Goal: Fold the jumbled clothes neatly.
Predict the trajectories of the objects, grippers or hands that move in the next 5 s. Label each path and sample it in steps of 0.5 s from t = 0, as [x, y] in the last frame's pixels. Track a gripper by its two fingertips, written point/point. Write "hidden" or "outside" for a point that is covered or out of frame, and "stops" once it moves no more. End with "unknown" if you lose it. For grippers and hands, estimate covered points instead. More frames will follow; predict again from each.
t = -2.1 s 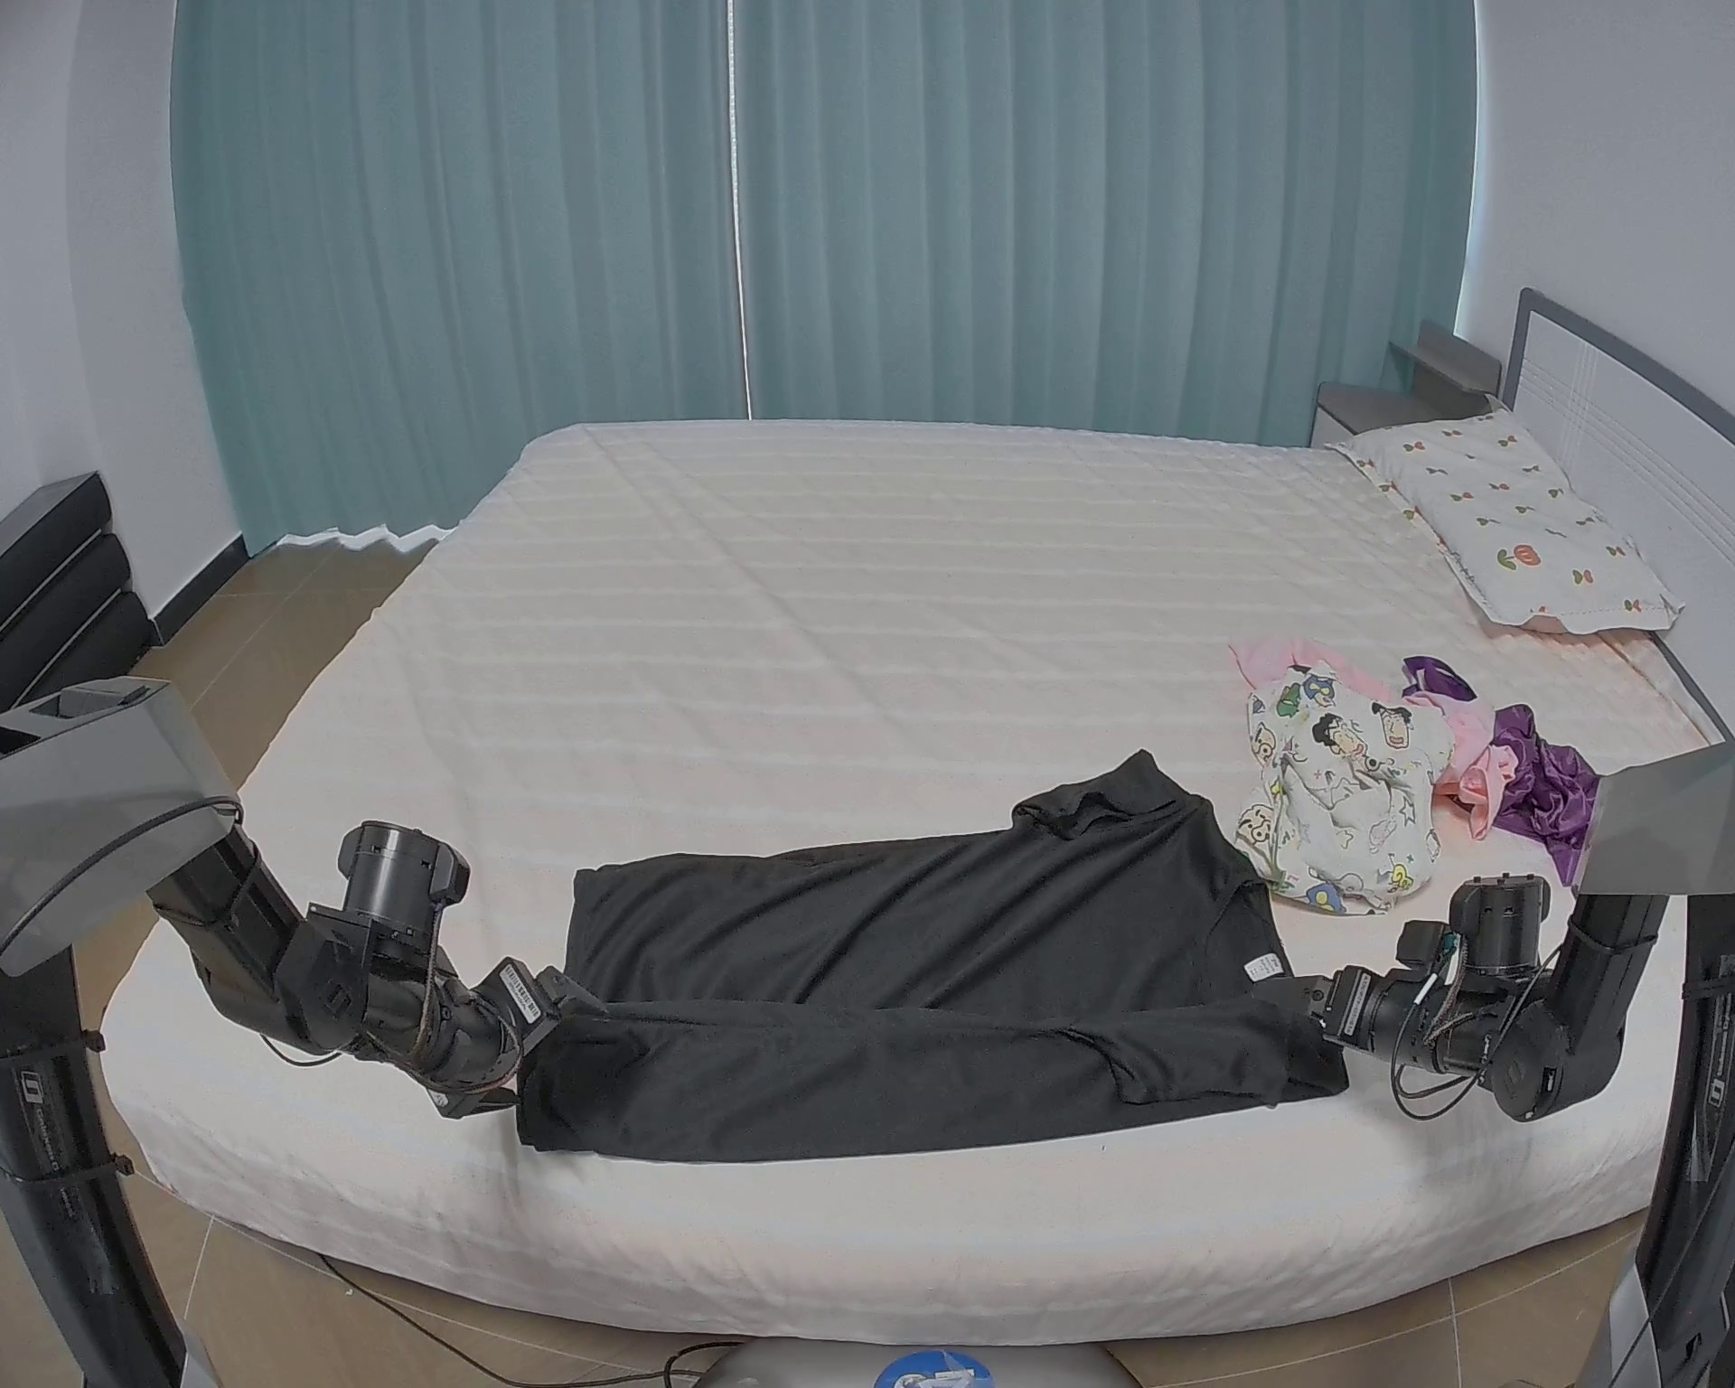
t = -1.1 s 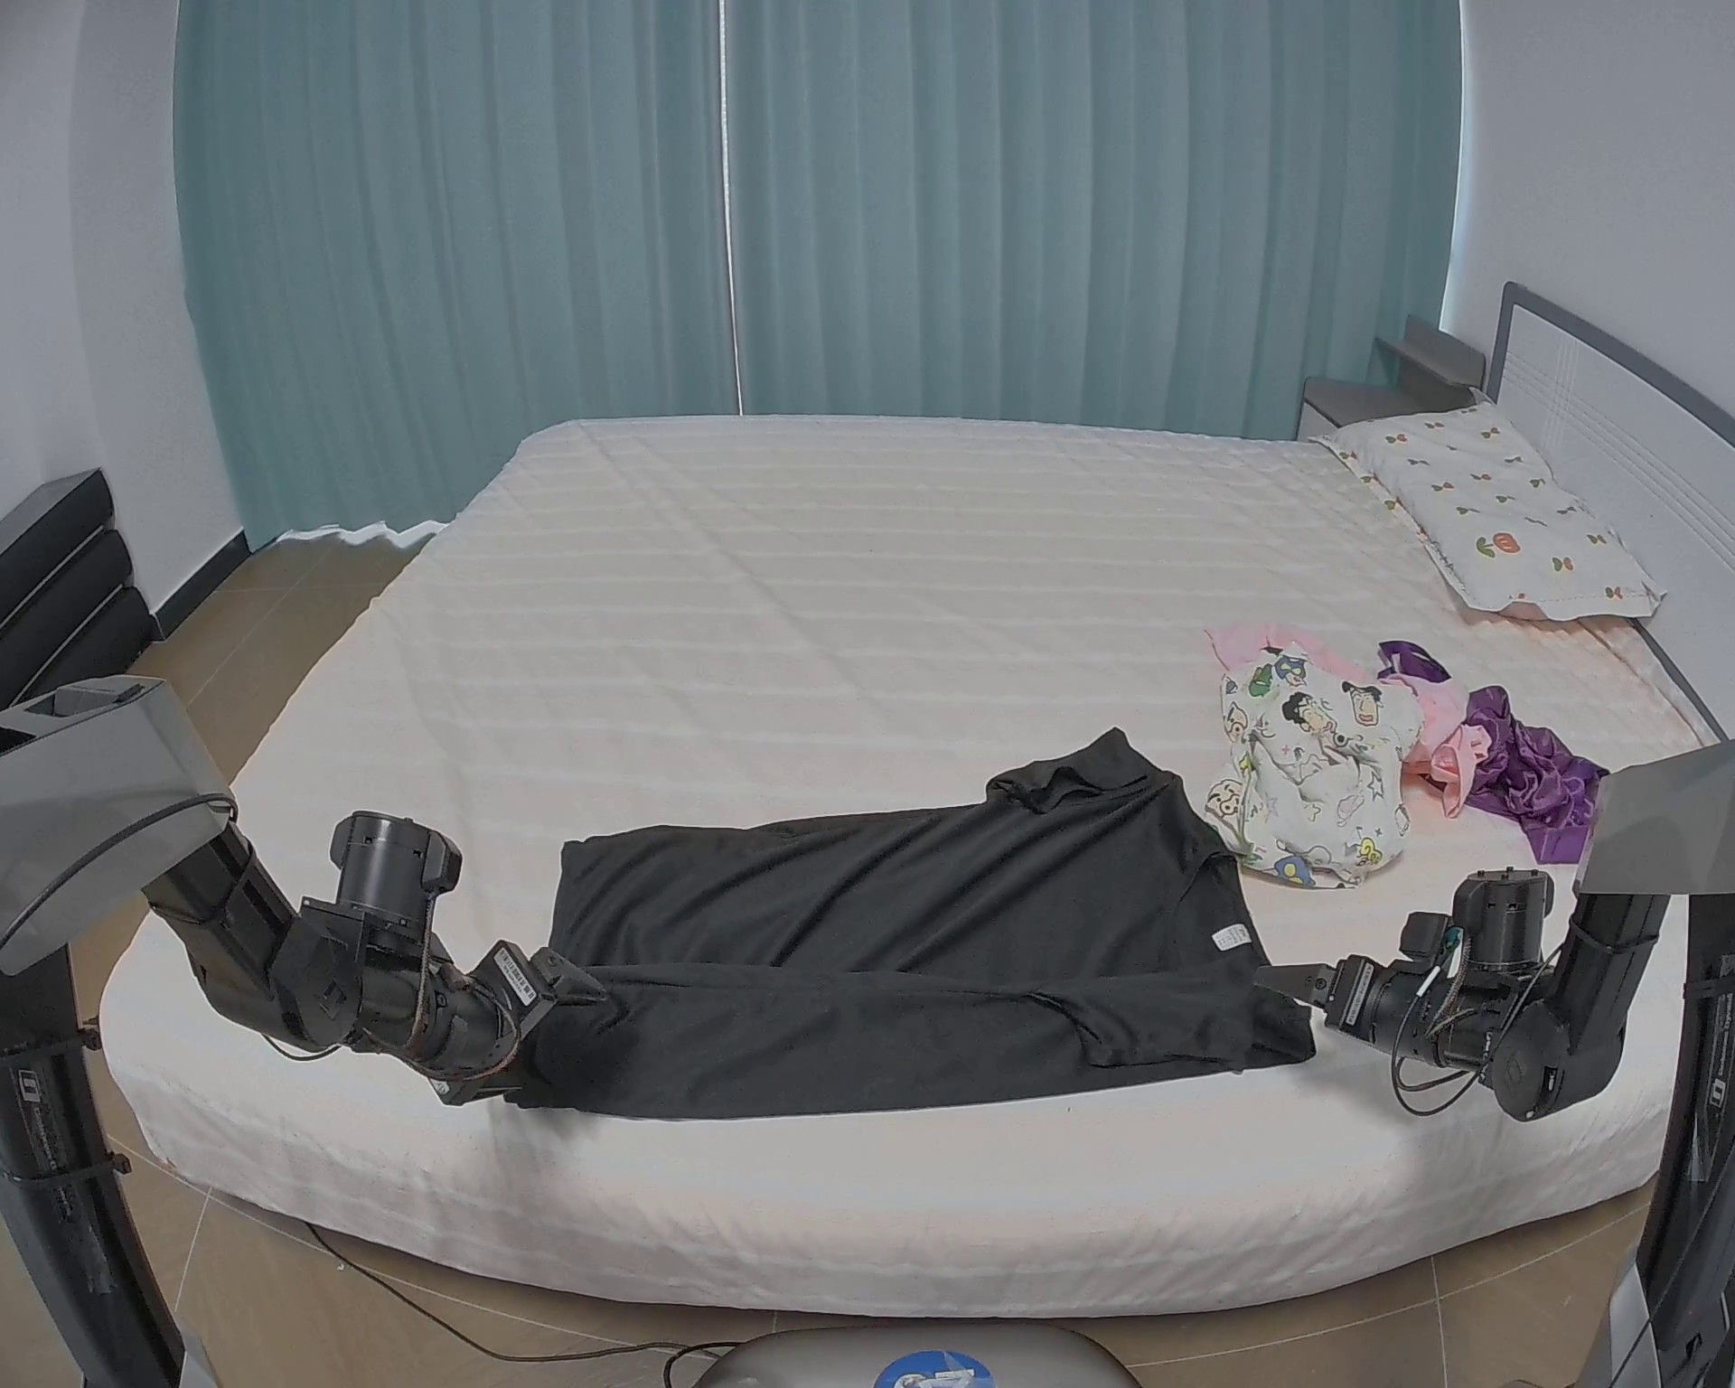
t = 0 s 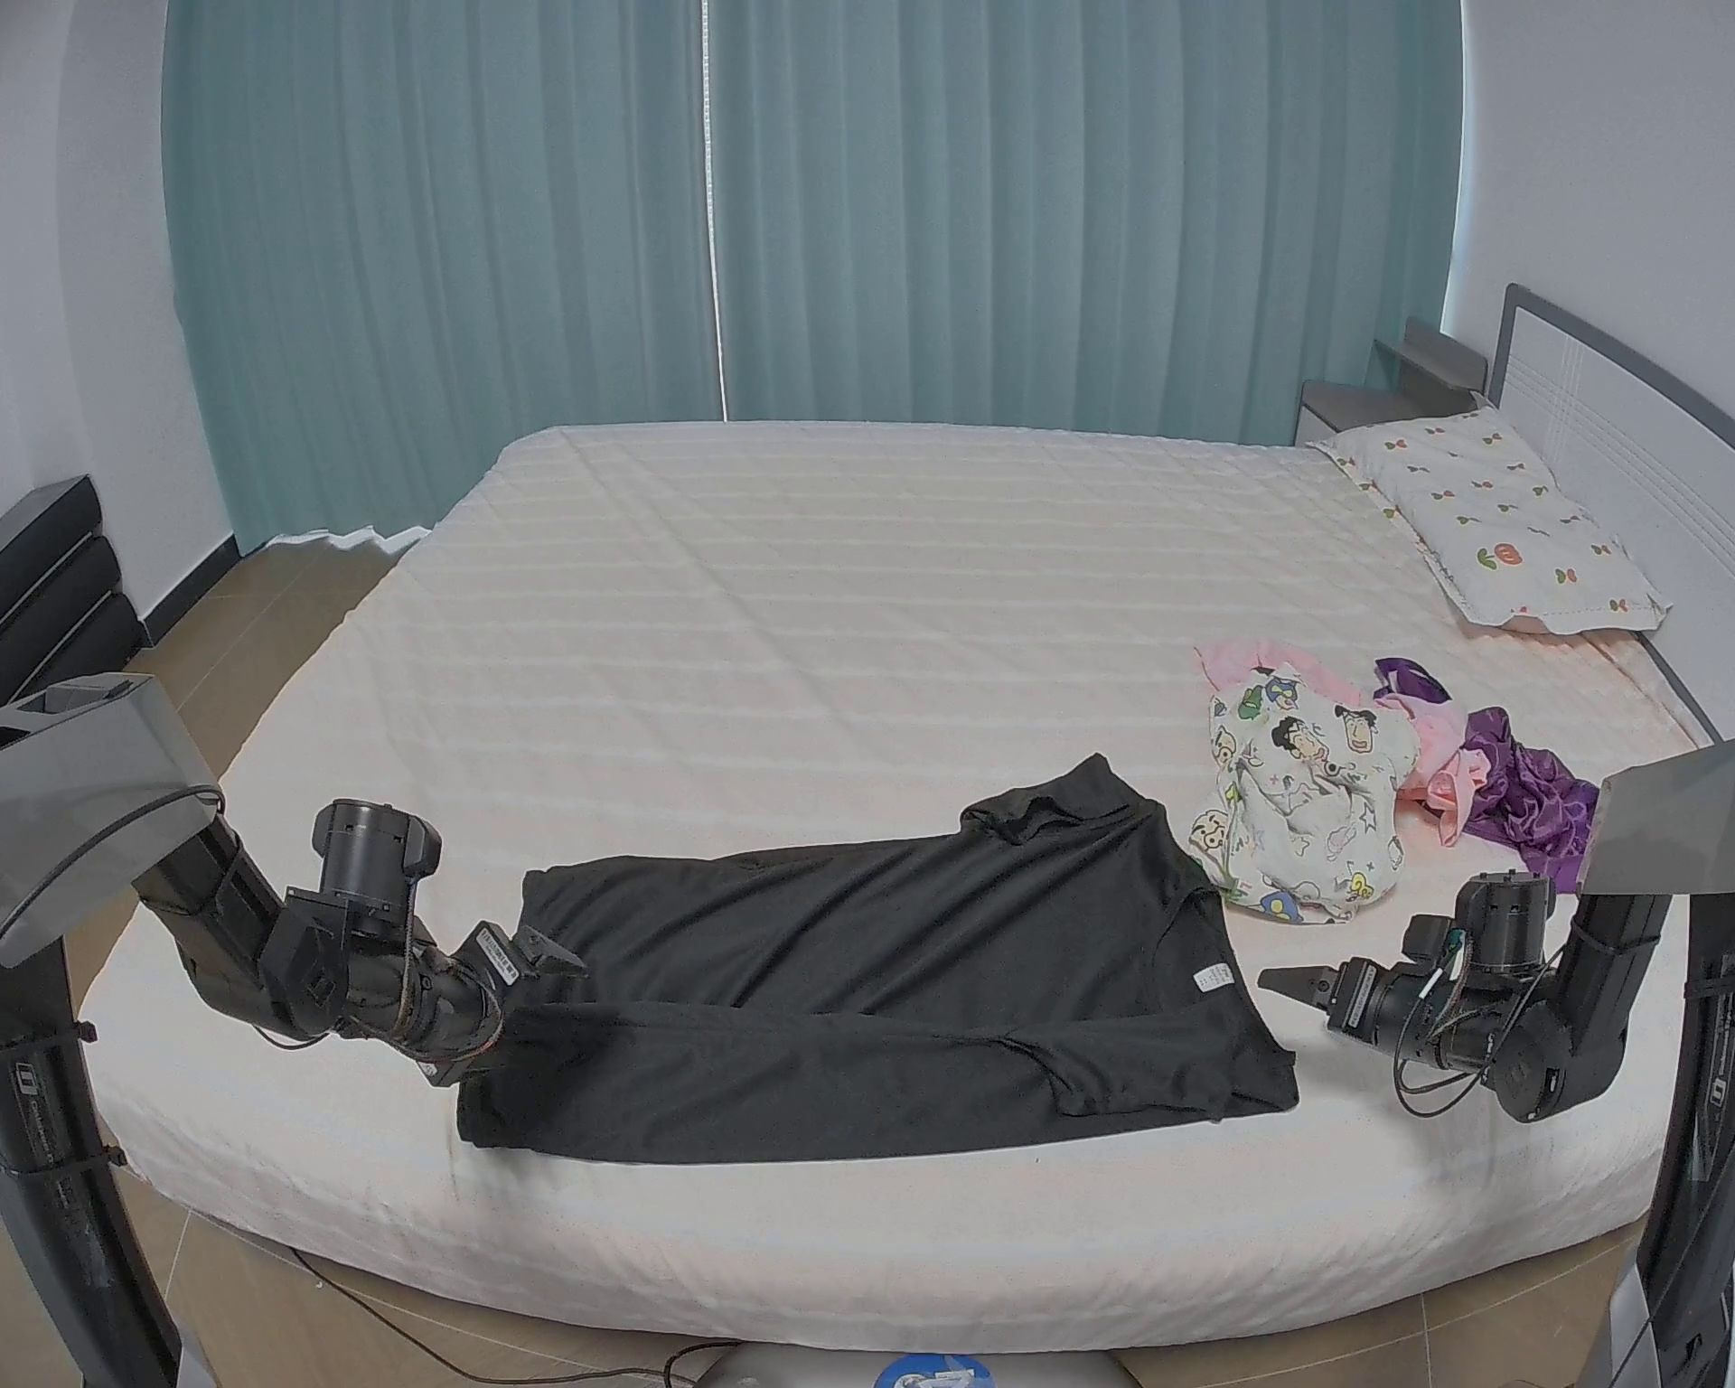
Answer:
black T-shirt: [895, 990] [895, 999] [899, 1000] [914, 1012] [922, 1031] stops
robot's left gripper: [503, 1055]/[578, 967] [500, 1039]/[569, 946] [497, 1035]/[565, 941] [501, 1036]/[568, 942] [497, 1007]/[564, 912] [501, 895]/[570, 810] [520, 923]/[598, 860] [537, 929]/[597, 885] [547, 894]/[551, 890] [518, 880]/[522, 876] [513, 889]/[517, 885]
robot's right gripper: [1265, 971]/[1331, 1002] [1265, 973]/[1331, 1004] [1265, 972]/[1331, 1004] [1265, 971]/[1332, 1003] [1264, 972]/[1330, 1003] [1258, 974]/[1325, 1005] [1253, 974]/[1320, 1004] [1247, 973]/[1315, 1002] [1213, 889]/[1284, 944] [1136, 779]/[1211, 851] [1059, 776]/[1133, 853]

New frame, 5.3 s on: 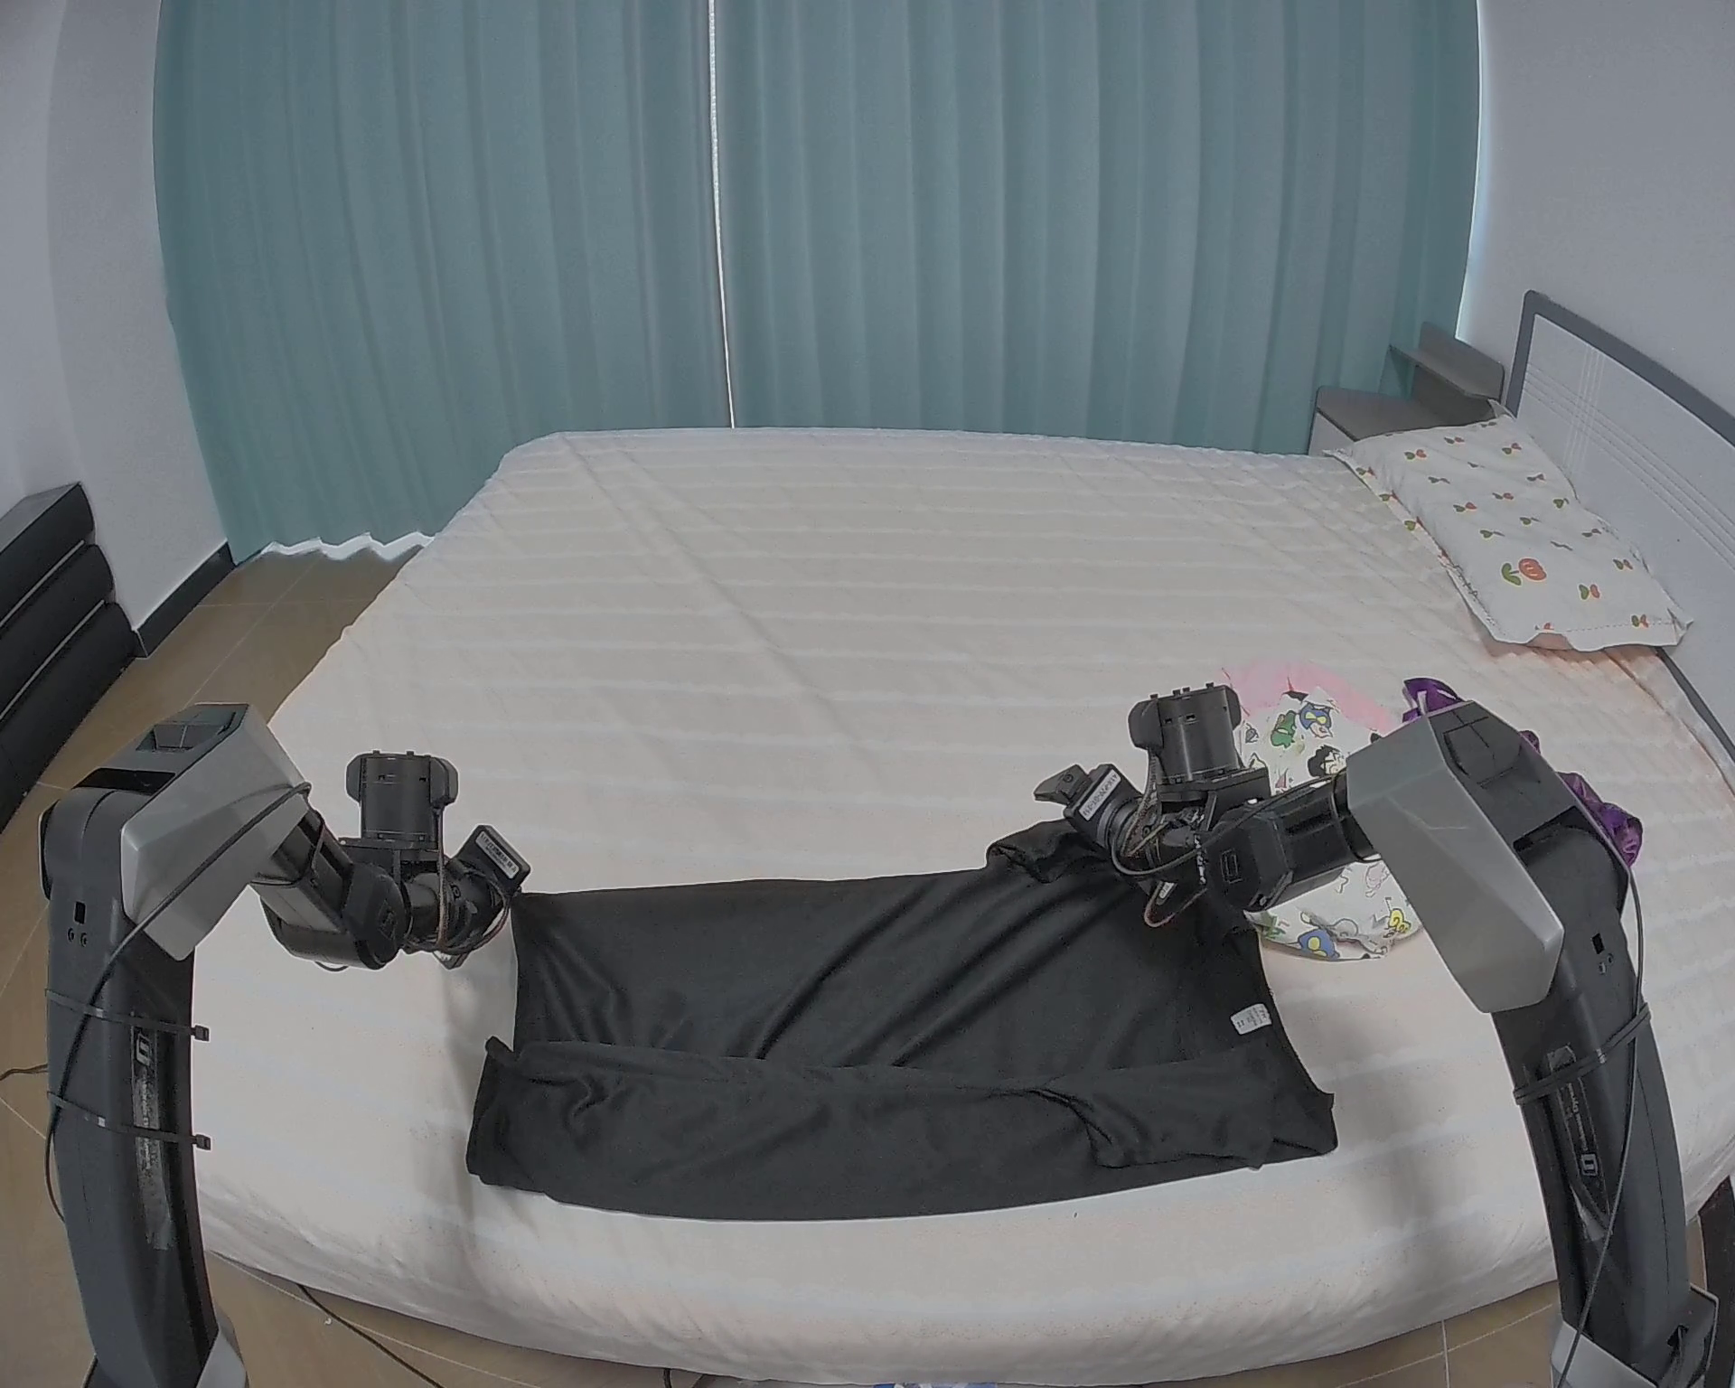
robot's right gripper: [1045, 783]/[1115, 858] [1036, 774]/[1102, 850] [1033, 656]/[1085, 733] [1023, 698]/[1103, 741] [1070, 729]/[1153, 771] [1121, 747]/[1198, 790] [1121, 775]/[1189, 814] [1171, 803]/[1175, 806] [1168, 810]/[1179, 816] [1139, 793]/[1205, 836] [1177, 816]/[1181, 819]

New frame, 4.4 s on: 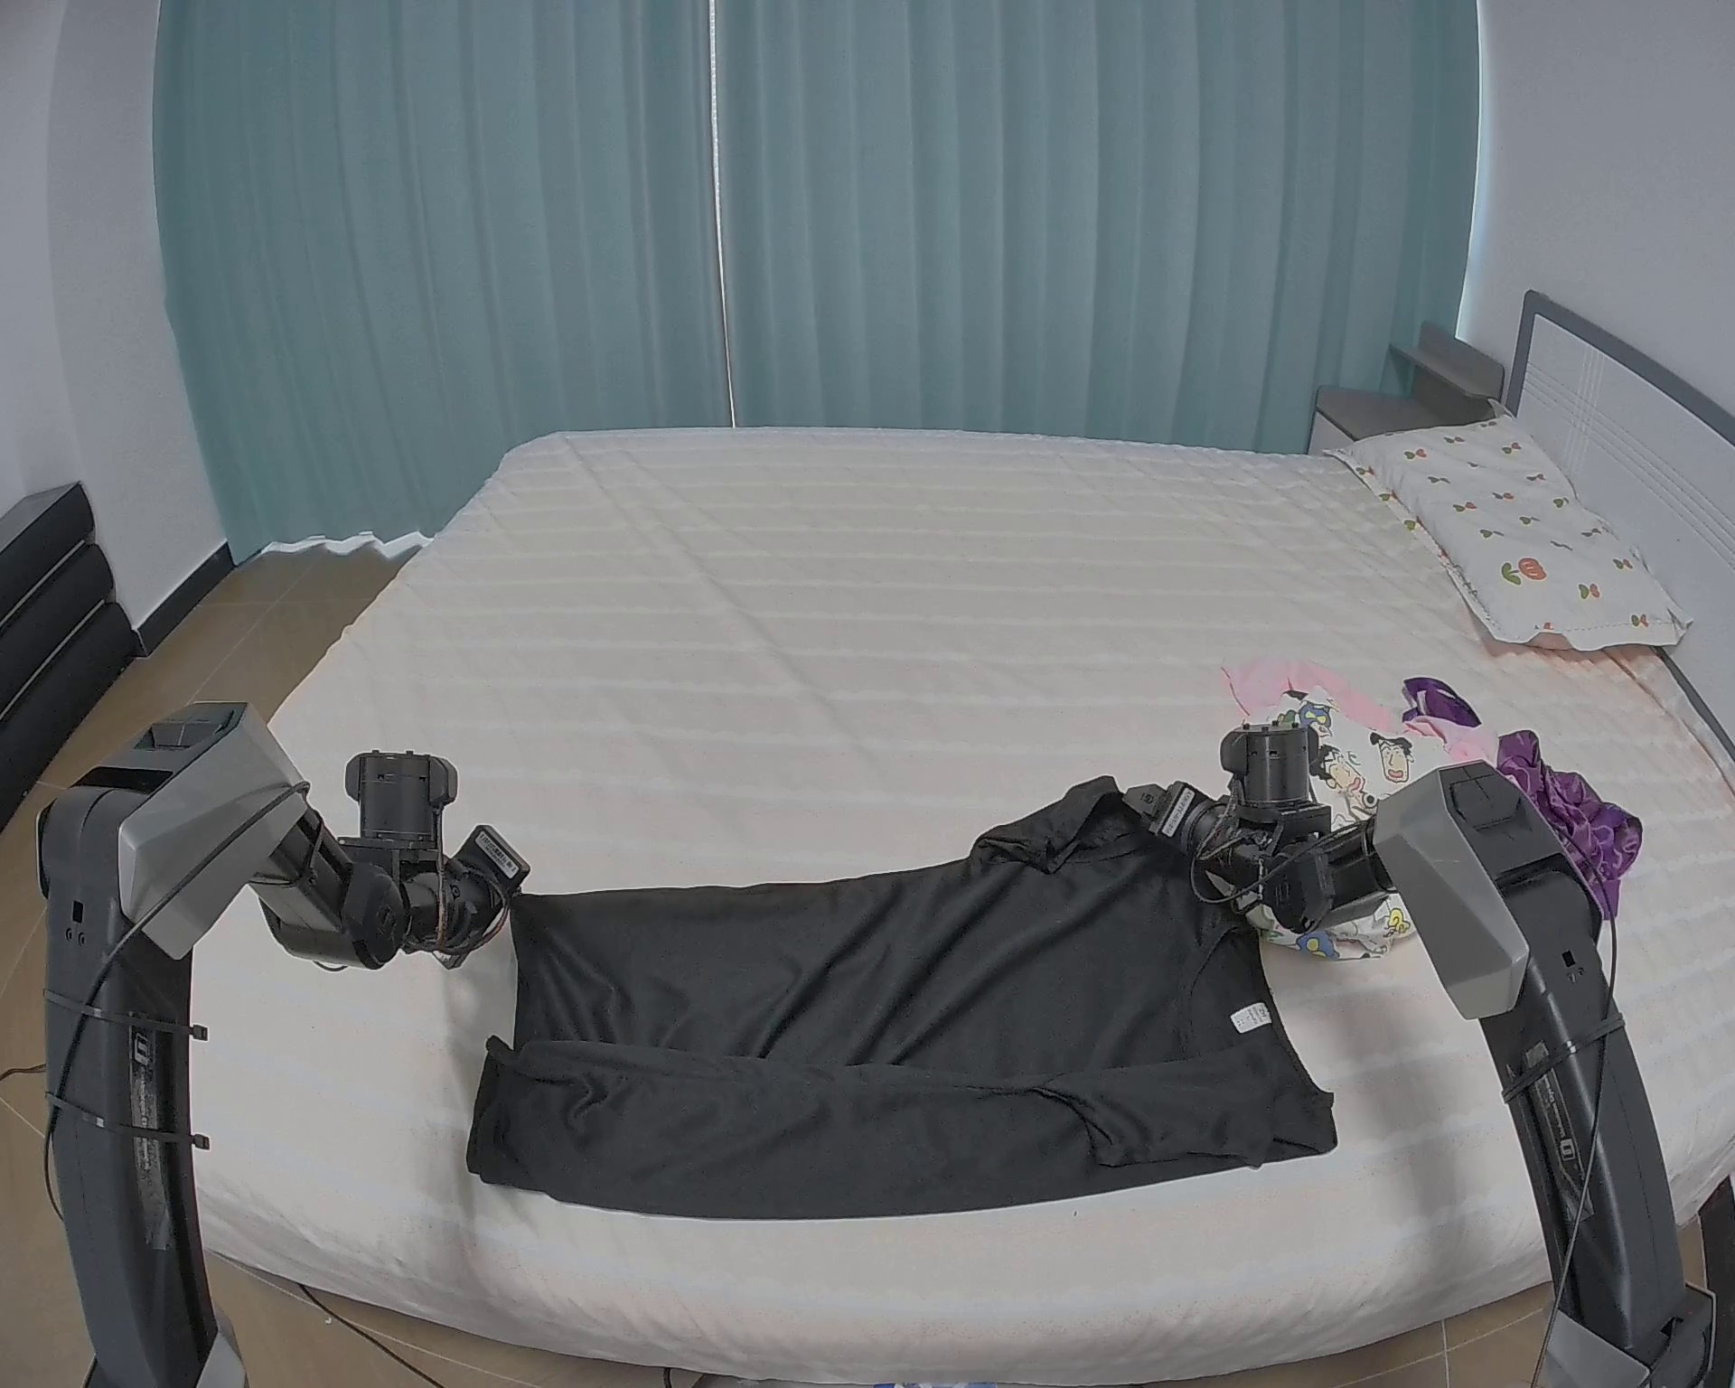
robot's left gripper: [513, 892]/[517, 888] [513, 892]/[516, 887] [509, 878]/[512, 873] [477, 834]/[480, 829] [473, 825]/[476, 820] [473, 817]/[476, 812] [466, 854]/[469, 849] [459, 907]/[463, 903] [467, 991]/[471, 987] [440, 1074]/[516, 1008] [460, 1004]/[518, 908]
robot's right gripper: [1135, 790]/[1208, 836] [1173, 824]/[1177, 827] [1195, 781]/[1199, 785] [1182, 757]/[1187, 760] [1188, 756]/[1192, 759] [1195, 764]/[1199, 766] [1217, 785]/[1222, 787] [1236, 850]/[1241, 852] [1249, 955]/[1254, 957] [1214, 963]/[1297, 993] [1179, 891]/[1259, 929]

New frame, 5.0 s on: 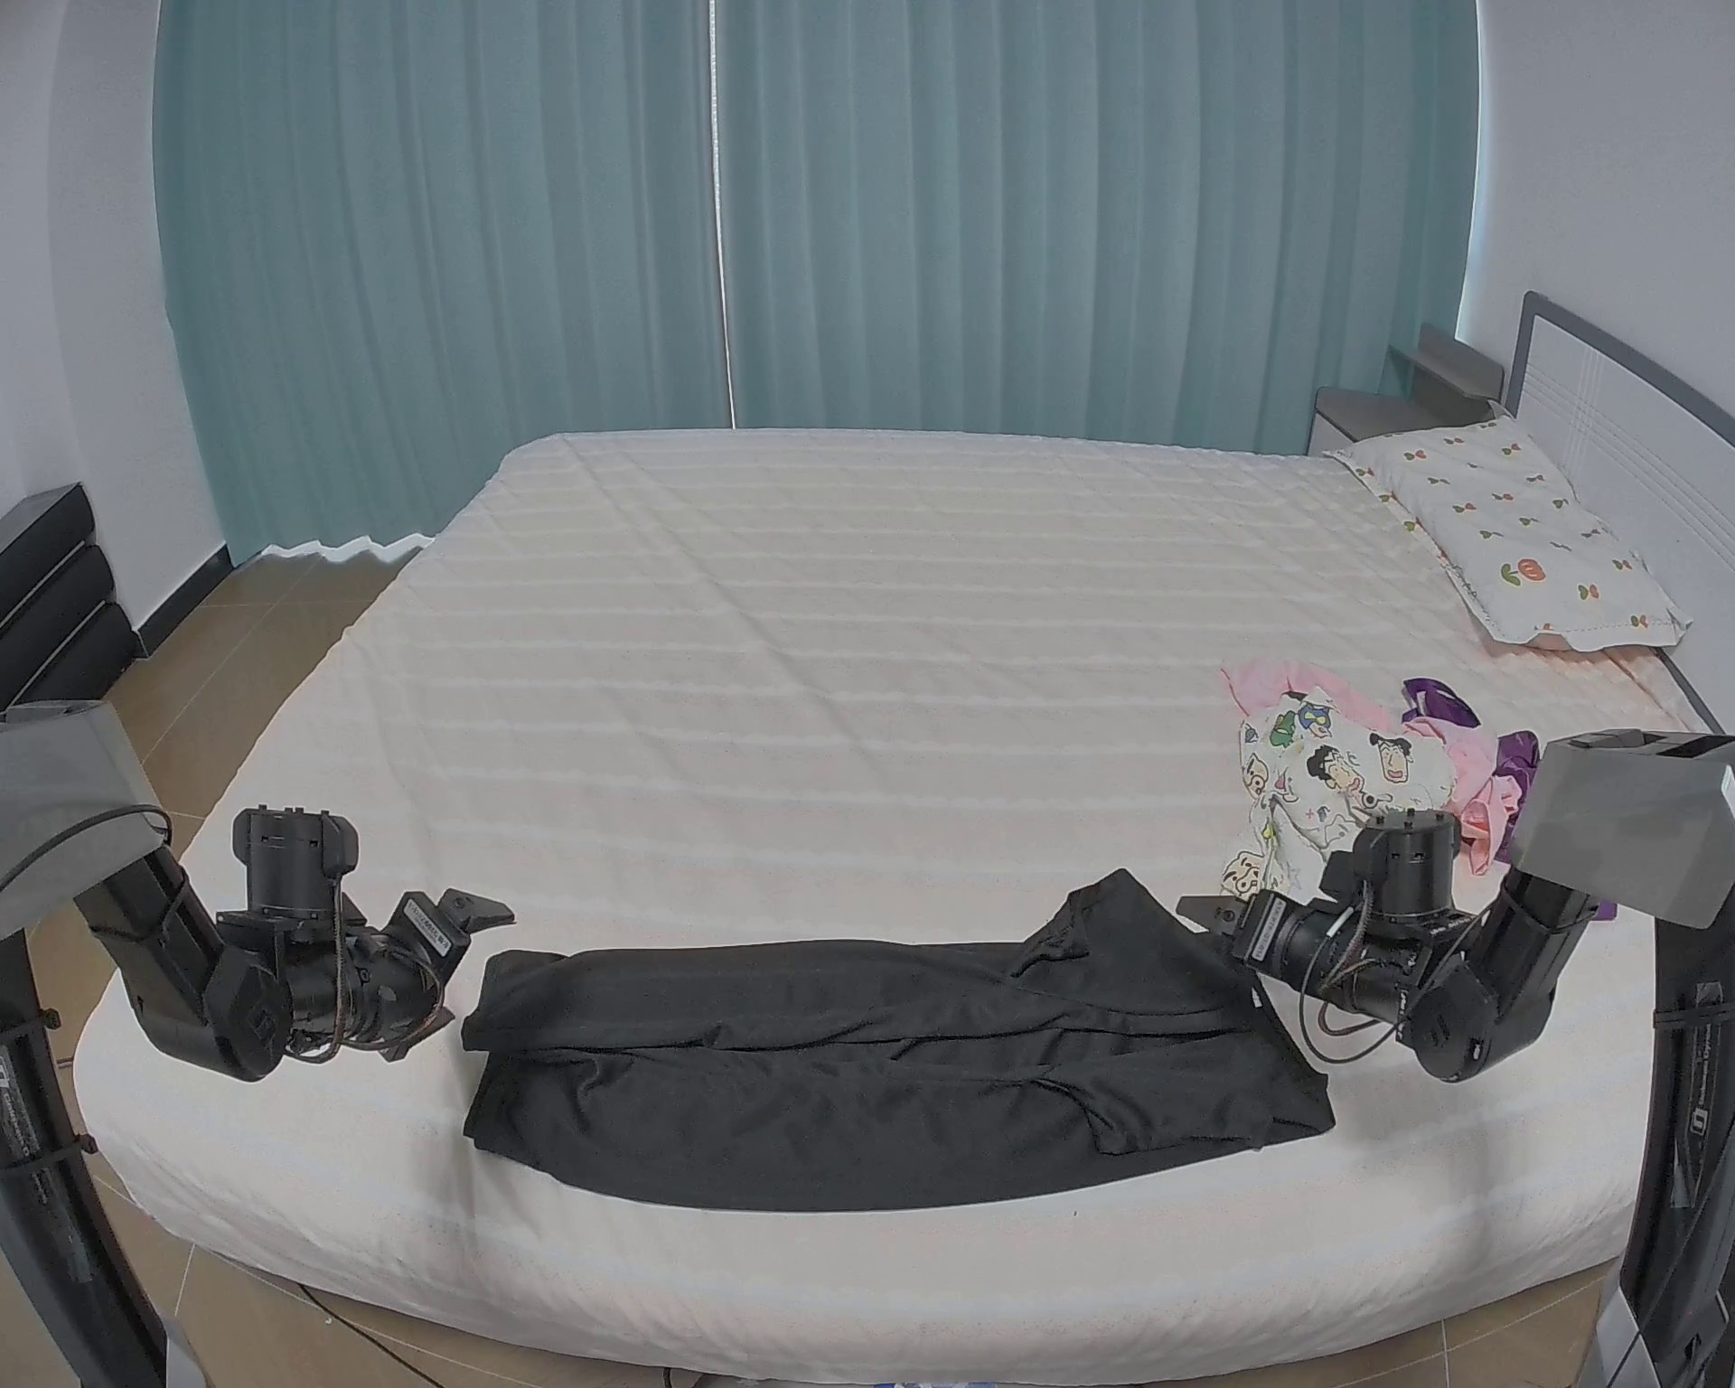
robot's left gripper: [460, 1004]/[518, 908] [493, 1006]/[547, 908] [495, 1013]/[549, 915] [495, 1015]/[550, 918] [494, 1017]/[549, 919] [477, 1017]/[535, 923] [455, 979]/[515, 888] [466, 956]/[527, 872] [466, 963]/[533, 886] [481, 972]/[551, 898] [510, 958]/[527, 943]
robot's right gripper: [1179, 891]/[1259, 929] [1136, 900]/[1214, 936] [1136, 912]/[1214, 946] [1184, 933]/[1189, 936] [1215, 952]/[1219, 953] [1233, 1002]/[1237, 1003] [1206, 989]/[1283, 1007] [1238, 949]/[1312, 979] [1239, 946]/[1311, 982] [1234, 950]/[1306, 985] [1227, 938]/[1298, 978]

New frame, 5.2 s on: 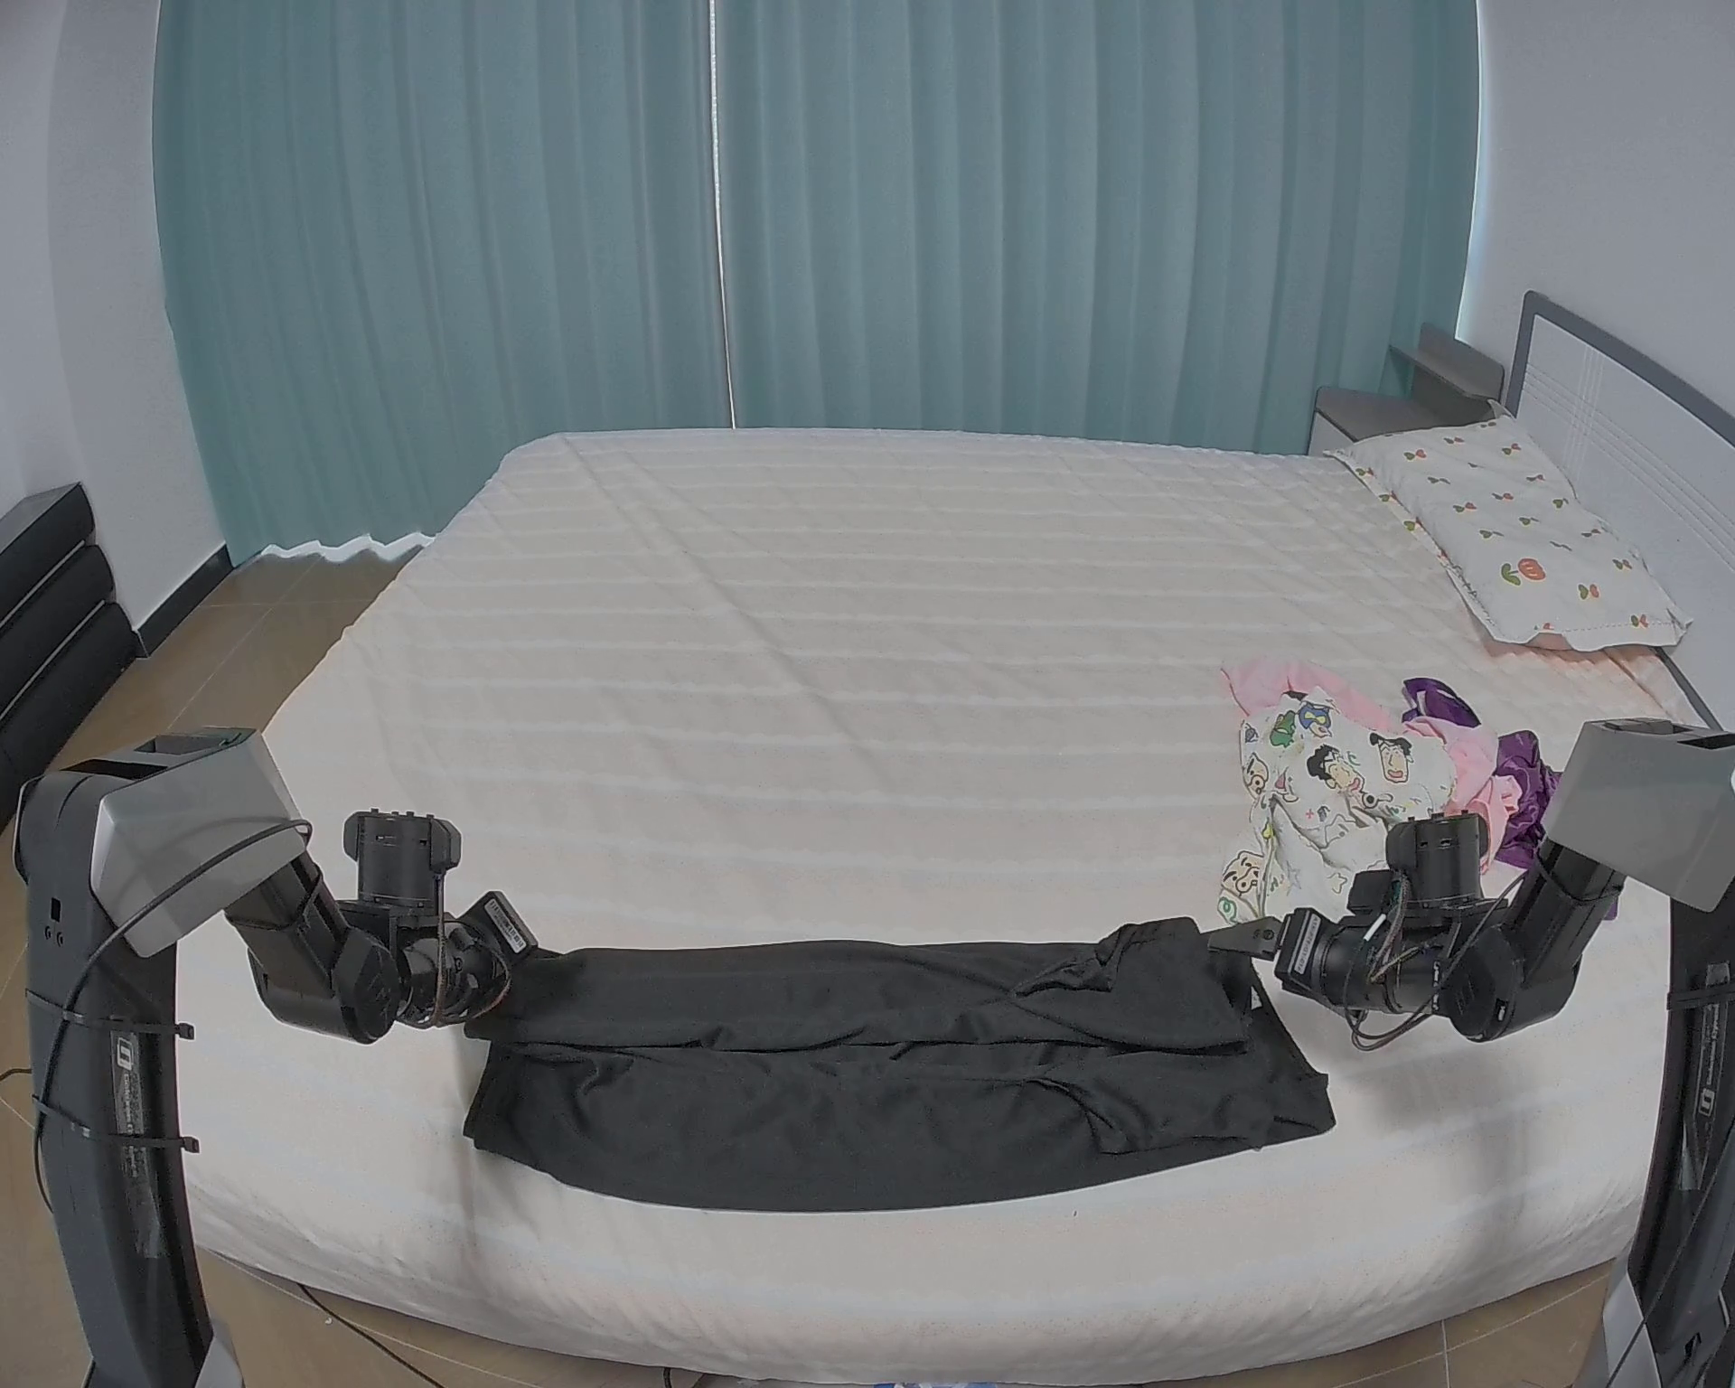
black T-shirt: [908, 1063] [908, 1063] [908, 1063] [908, 1061] [908, 1058] [908, 1057] [908, 1057] [904, 1016] [897, 979] stops
robot's left gripper: [512, 952]/[517, 948] [509, 953]/[514, 948] [509, 953]/[513, 949] [503, 947]/[507, 942] [494, 945]/[498, 940] [486, 959]/[505, 936] [450, 991]/[516, 908] [485, 1074]/[560, 991] [484, 1074]/[566, 1002] [499, 1065]/[504, 1061] [461, 1092]/[466, 1088]
robot's right gripper: [1213, 930]/[1284, 973] [1185, 906]/[1255, 956] [1220, 934]/[1227, 938] [1232, 919]/[1236, 922] [1238, 877]/[1241, 880] [1234, 864]/[1249, 885] [1224, 808]/[1283, 882] [1261, 868]/[1321, 951] [1257, 887]/[1317, 968] [1254, 931]/[1322, 1002] [1257, 994]/[1335, 1054]

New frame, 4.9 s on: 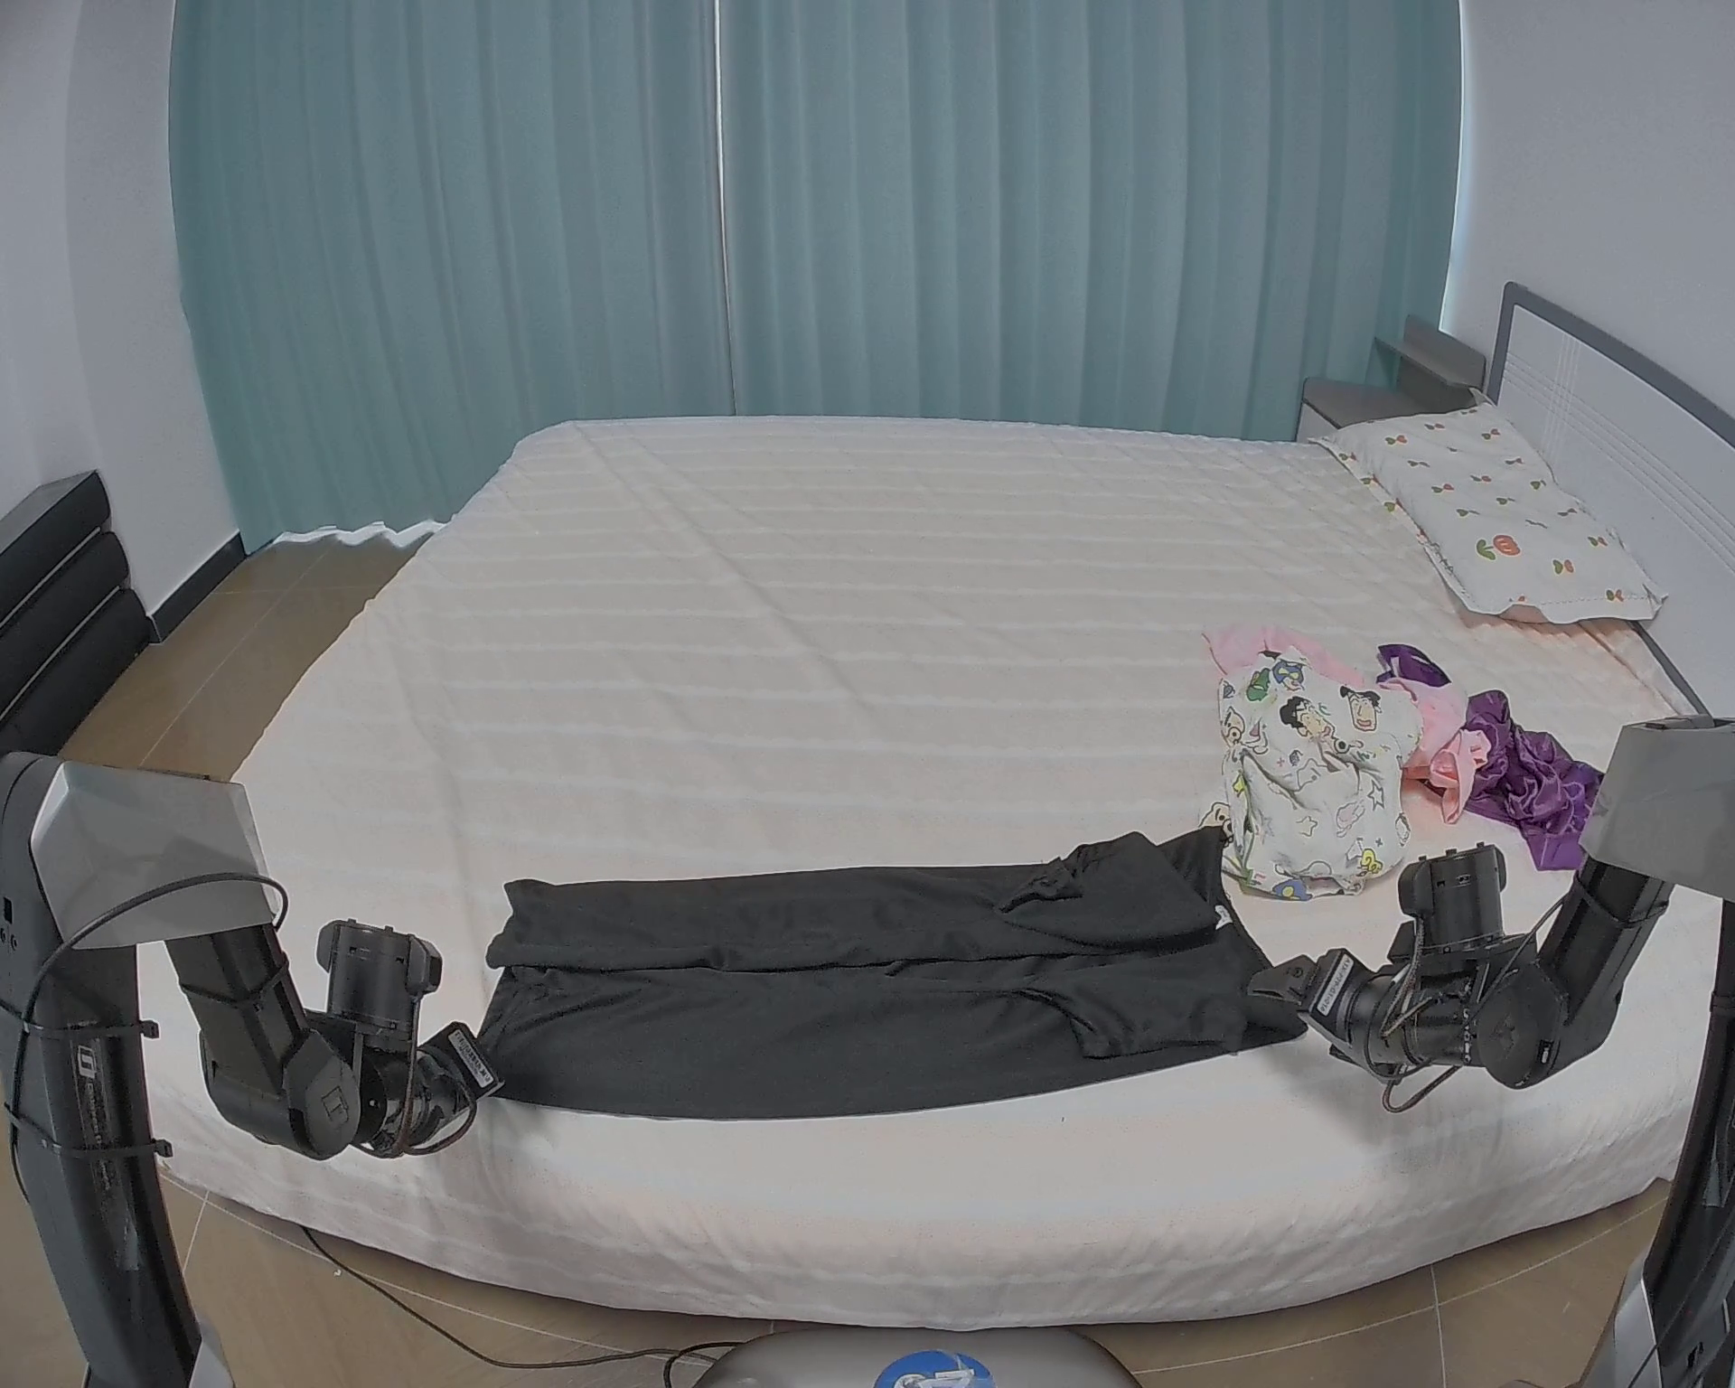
robot's left gripper: [464, 1089]/[469, 1085] [458, 1094]/[463, 1090] [455, 1087]/[460, 1083] [456, 1086]/[461, 1083] [441, 1090]/[446, 1087] [416, 1106]/[422, 1103] [411, 1108]/[422, 1102] [407, 1086]/[492, 1020] [469, 1048]/[554, 991] [505, 1032]/[510, 1029] [501, 1037]/[506, 1034]
robot's right gripper: [1258, 985]/[1335, 1046] [1246, 999]/[1326, 1058] [1200, 994]/[1281, 1053] [1236, 1026]/[1241, 1029] [1257, 1033]/[1262, 1036] [1269, 1055]/[1274, 1058] [1249, 1026]/[1260, 1031] [1218, 994]/[1306, 1041] [1220, 968]/[1305, 1018] [1182, 938]/[1265, 987] [1196, 968]/[1201, 970]

